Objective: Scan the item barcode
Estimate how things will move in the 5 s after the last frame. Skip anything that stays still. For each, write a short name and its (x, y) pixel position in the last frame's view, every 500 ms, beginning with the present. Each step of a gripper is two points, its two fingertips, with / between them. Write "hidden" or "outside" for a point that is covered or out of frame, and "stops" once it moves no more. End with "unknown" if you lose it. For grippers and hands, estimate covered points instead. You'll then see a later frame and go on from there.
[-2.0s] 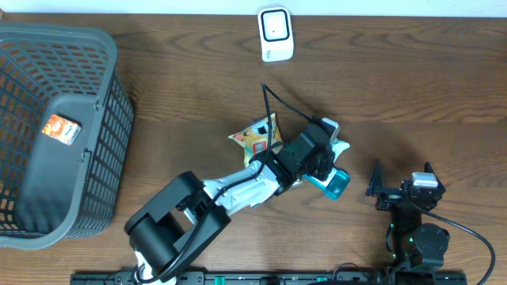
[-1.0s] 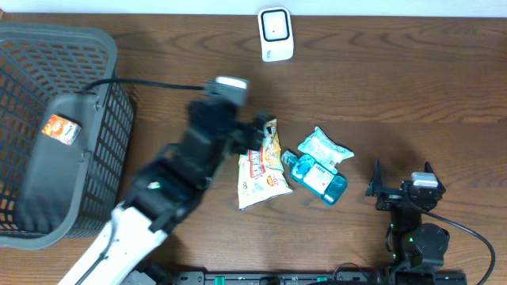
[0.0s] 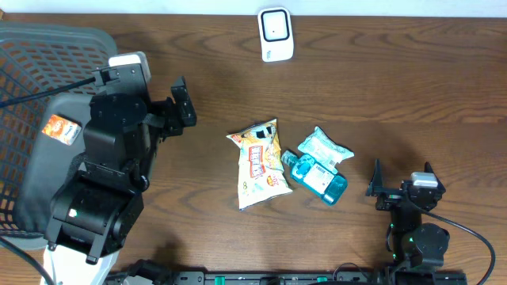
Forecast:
small orange box: (61, 129) (61, 129) hidden hidden hidden (61, 129) hidden hidden (66, 133) (72, 128) (85, 111)
robot's left gripper: (127, 85)/(179, 78) (94, 82)/(150, 68) (55, 82)/(110, 59) outside/(13, 71) (7, 137)/(38, 99) (43, 148)/(70, 118) (55, 147)/(79, 119) (53, 144)/(73, 116) (52, 142)/(65, 124) (56, 151)/(65, 140) (11, 128)/(21, 112)

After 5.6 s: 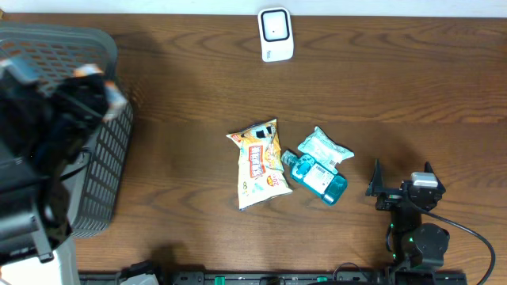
small orange box: (101, 90) (196, 111) (222, 144) (220, 155) (223, 158) (223, 158) hidden (223, 158) stops
robot's left gripper: (94, 93)/(104, 78) (189, 109)/(205, 104) (216, 138)/(231, 135) (212, 152)/(227, 150) (203, 156)/(233, 153) (223, 121)/(258, 123) (177, 90)/(235, 77) (51, 40)/(120, 5) (103, 24)/(176, 37) (37, 63)/(126, 66) outside/(28, 130)
robot's right gripper: (378, 160)/(423, 163) (378, 160)/(423, 163) (378, 160)/(423, 163) (378, 160)/(423, 163) (378, 160)/(423, 163) (378, 160)/(423, 163) (378, 160)/(423, 163) (378, 160)/(423, 163) (377, 160)/(422, 163) (355, 164)/(378, 164) (344, 171)/(363, 168)

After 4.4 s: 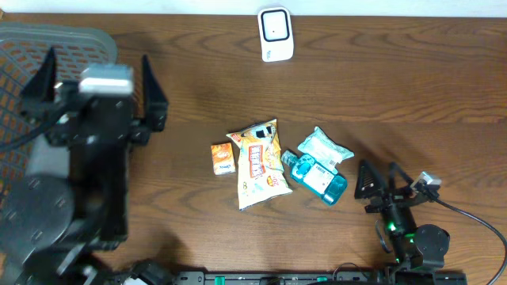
yellow and white snack bag: (259, 164) (259, 164) (259, 164) (259, 164) (259, 164) (259, 164) (259, 164) (259, 164) (259, 164) (257, 161) (269, 157)
robot's left gripper: (56, 53)/(141, 59) outside/(43, 111) outside outside outside outside outside/(12, 251) (7, 246)/(61, 218) (16, 246)/(71, 218) (31, 250)/(84, 222) (58, 231)/(109, 210)
robot's right gripper: (362, 161)/(388, 163) (345, 170)/(364, 167) (342, 173)/(361, 168) (328, 190)/(345, 175) (335, 190)/(351, 167) (311, 146)/(342, 138) (243, 162)/(280, 147) (231, 155)/(263, 147) (241, 157)/(265, 153) (254, 154)/(254, 154) (261, 145)/(261, 145)

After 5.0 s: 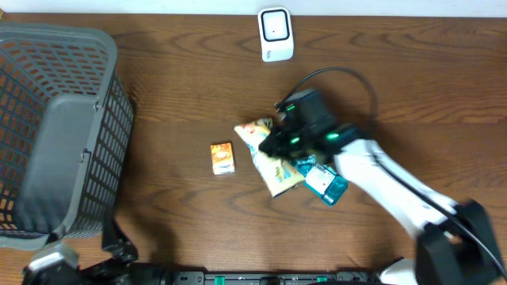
yellow and white snack bag: (269, 157) (274, 151) (276, 151) (277, 151) (278, 151) (277, 153) (279, 157) (283, 161) (286, 161) (287, 146) (294, 135)
robot's left gripper: (58, 231)/(109, 210) (99, 205)/(145, 193) (106, 197)/(150, 185) (143, 173)/(182, 171) (146, 167)/(185, 168) stops
robot's right gripper: (261, 145)/(261, 145) (262, 151)/(262, 151) (269, 142)/(269, 142) (271, 140)/(271, 140) (273, 139)/(273, 139) (271, 141)/(271, 141) (266, 149)/(266, 149) (272, 152)/(272, 152) (272, 152)/(272, 152) (280, 135)/(280, 135) (290, 129)/(290, 129)

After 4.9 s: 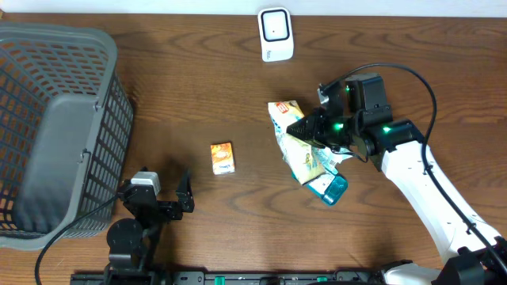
yellow and white snack bag: (296, 142) (286, 105) (275, 68) (265, 30) (259, 26) (303, 32) (457, 54) (486, 118) (492, 131) stops
robot's right gripper: (289, 130)/(289, 130) (287, 88)/(287, 88) (284, 42)/(284, 42) (258, 7)/(258, 7) (250, 3)/(250, 3) (294, 7)/(294, 7) (472, 31)/(472, 31) (504, 109)/outside (503, 51)/outside (389, 32)/(408, 47) (300, 91)/(333, 71)

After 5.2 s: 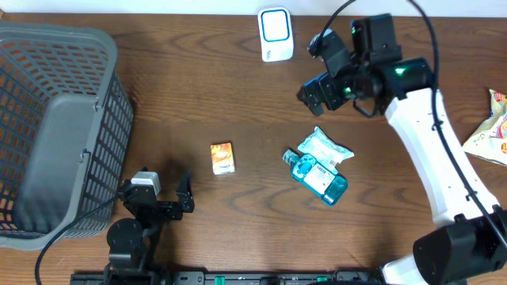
light blue wipes packet: (326, 149) (326, 149) (326, 149) (326, 149) (324, 149) (316, 146) (310, 138) (295, 131) stops
robot's right gripper: (300, 98)/(331, 76) (310, 130)/(333, 117) (318, 134)/(333, 127) (318, 141)/(330, 134) (323, 144)/(334, 140) (316, 142)/(316, 142) (309, 125)/(309, 125) (296, 119)/(296, 119) (294, 122)/(294, 122) (297, 138)/(297, 138) (307, 133)/(307, 133)

